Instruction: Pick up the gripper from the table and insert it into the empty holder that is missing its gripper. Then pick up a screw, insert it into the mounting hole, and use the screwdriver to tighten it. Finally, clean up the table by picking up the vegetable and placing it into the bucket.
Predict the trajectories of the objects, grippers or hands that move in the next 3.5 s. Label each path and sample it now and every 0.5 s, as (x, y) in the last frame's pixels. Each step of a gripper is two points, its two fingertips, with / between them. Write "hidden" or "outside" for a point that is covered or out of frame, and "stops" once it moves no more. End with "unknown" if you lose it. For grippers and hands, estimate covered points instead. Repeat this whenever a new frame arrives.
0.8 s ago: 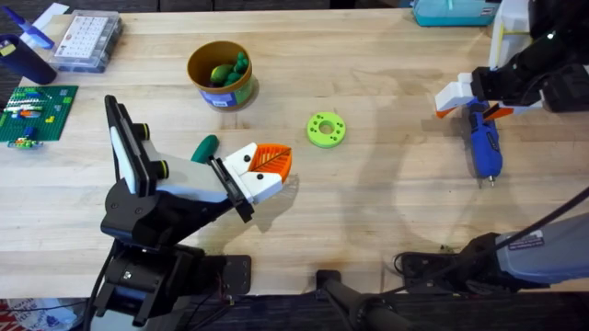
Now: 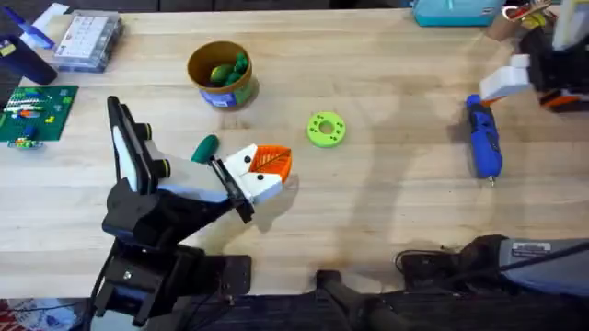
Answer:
right gripper: (483, 104)/(543, 105) (469, 116)/(524, 117) (455, 127)/(505, 129) (447, 130)/(499, 131) (443, 129)/(497, 128) (446, 126)/(494, 126) (455, 123)/(492, 124) (464, 120)/(490, 123)

